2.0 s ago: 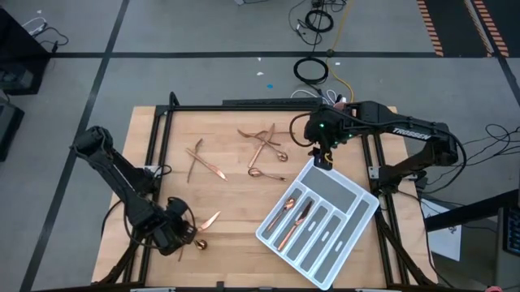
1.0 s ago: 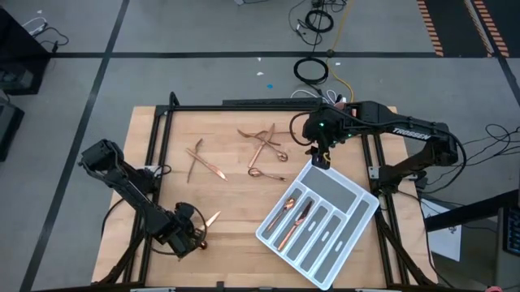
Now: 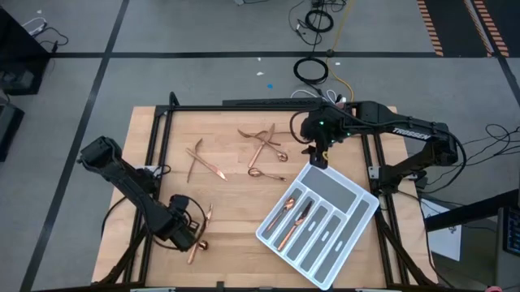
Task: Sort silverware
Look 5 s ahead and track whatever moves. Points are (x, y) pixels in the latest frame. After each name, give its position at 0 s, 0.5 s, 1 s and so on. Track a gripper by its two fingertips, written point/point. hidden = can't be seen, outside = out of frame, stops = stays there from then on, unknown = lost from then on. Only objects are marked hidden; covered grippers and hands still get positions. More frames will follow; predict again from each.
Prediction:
copper fork: hidden (187, 191) (263, 177) (271, 175) (279, 173) (272, 162) (264, 146) (260, 141) (260, 139) stops
robot's left gripper: (177, 218)/(177, 218) (220, 189)/(220, 189) (269, 169)/(269, 169) (295, 188)/(295, 188) (286, 171)/(286, 171) (276, 160)/(276, 160) (267, 142)/(267, 142) (268, 135)/(268, 135) stops
robot's right gripper: (302, 152)/(304, 141) (309, 169)/(305, 158) (344, 165)/(342, 153) (353, 169)/(352, 159) (319, 155)/(321, 151) (305, 158)/(306, 154) (302, 146)/(304, 147) (293, 138)/(295, 140) (280, 135)/(282, 139) (279, 136)/(281, 139) (277, 134)/(278, 136)

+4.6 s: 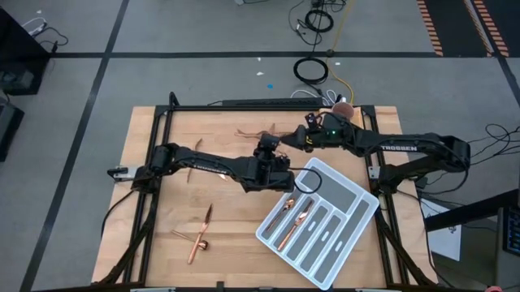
copper fork: (260, 136) (260, 136) (261, 136) (265, 137) (270, 137) (278, 139) (299, 155) (316, 182) (319, 203) (314, 220) (310, 232)
robot's left gripper: (269, 134)/(269, 134) (269, 134)/(269, 134) (271, 136)/(271, 136) (273, 136)/(272, 138) (271, 141)/(270, 143) (248, 145)/(248, 147) (243, 153)/(243, 155) (234, 146)/(236, 148) (232, 143)/(234, 146) (231, 141)/(233, 143) (229, 140)/(231, 142)
robot's right gripper: (279, 138)/(281, 140) (278, 134)/(279, 135) (280, 136)/(280, 137) (280, 135)/(280, 135) (283, 134)/(283, 134) (289, 132)/(289, 132) (300, 151)/(300, 151) (324, 180)/(324, 180) (322, 197)/(322, 197) (321, 210)/(321, 210) (321, 217)/(321, 217)

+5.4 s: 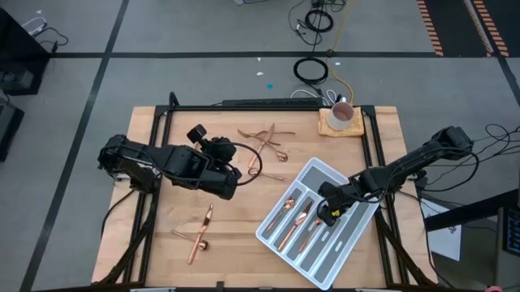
robot's left gripper: (228, 139)/(230, 142) (228, 139)/(230, 142) (227, 139)/(229, 142) (219, 133)/(221, 135) (216, 137)/(218, 140) (216, 144)/(218, 147) stops
robot's right gripper: (320, 218)/(322, 216) (320, 216)/(323, 212) (323, 207)/(326, 202) (296, 149)/(298, 144) (263, 133)/(264, 128) (261, 123)/(260, 118) (262, 131)/(261, 126) (259, 133)/(258, 128) (261, 133)/(261, 129) (261, 132)/(261, 129) (259, 125)/(259, 125)

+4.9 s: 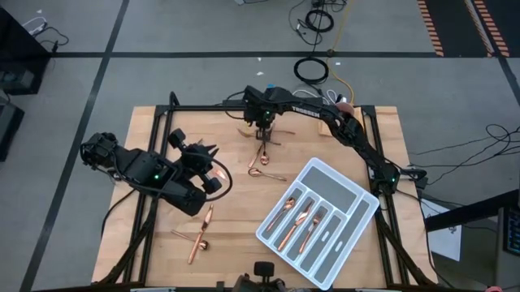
robot's left gripper: (216, 146)/(218, 149) (215, 148)/(217, 151) (216, 152)/(218, 155) (216, 154)/(218, 157) (216, 157)/(217, 160) (215, 163)/(217, 166) (214, 165)/(216, 168) (214, 167)/(216, 170) stops
robot's right gripper: (259, 125)/(259, 125) (260, 126)/(260, 120) (262, 128)/(261, 125) (266, 129)/(266, 129) (262, 128)/(262, 126) (264, 133)/(262, 127) (260, 132)/(260, 129) (261, 131)/(261, 128) (267, 130)/(267, 130) (269, 131)/(269, 131) (283, 126)/(283, 120)

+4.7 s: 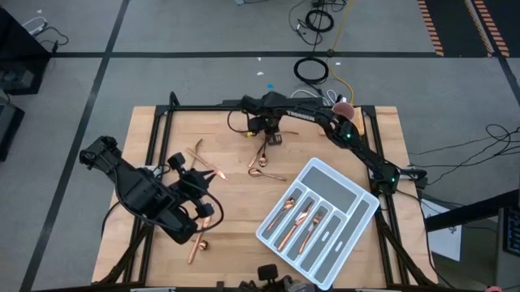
copper fork: (275, 133) (275, 132) (275, 132) (277, 128) (281, 119) (284, 110) (308, 134) (322, 165) (318, 201) (312, 220) (307, 235)
robot's left gripper: (213, 171)/(215, 174) (212, 168)/(213, 171) (212, 168)/(213, 171) (212, 166)/(214, 169) (212, 165)/(214, 168) (212, 166)/(214, 168) (212, 165)/(214, 168) (214, 160)/(216, 163) (216, 152)/(218, 154) stops
robot's right gripper: (271, 129)/(271, 127) (283, 127)/(283, 121) (286, 133)/(285, 127) (282, 131)/(282, 131) (287, 120)/(287, 120) (283, 105)/(283, 105) (321, 133)/(321, 133) (319, 169)/(319, 169) (316, 207)/(316, 207) (307, 234)/(307, 234) (303, 234)/(303, 234)

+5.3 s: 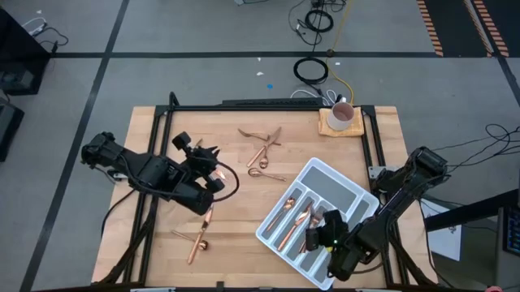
copper fork: (308, 234) (296, 220) (299, 217) (298, 218) (296, 219) (295, 221) (296, 221) (296, 213) (292, 208) (287, 203) (285, 193)
robot's left gripper: (218, 146)/(219, 149) (261, 161)/(262, 164) (287, 182)/(287, 184) (296, 203)/(296, 204) (298, 208)/(296, 209) (293, 208)/(290, 212) (295, 212)/(291, 217) (296, 188)/(293, 193) (299, 200)/(294, 205) (298, 201)/(295, 204) (297, 190)/(297, 190)
robot's right gripper: (307, 229)/(307, 229) (294, 218)/(294, 218) (298, 216)/(298, 216) (294, 216)/(294, 216) (293, 216)/(293, 216) (293, 217)/(293, 217) (283, 214)/(283, 214) (295, 211)/(295, 211) (291, 201)/(291, 201) stops

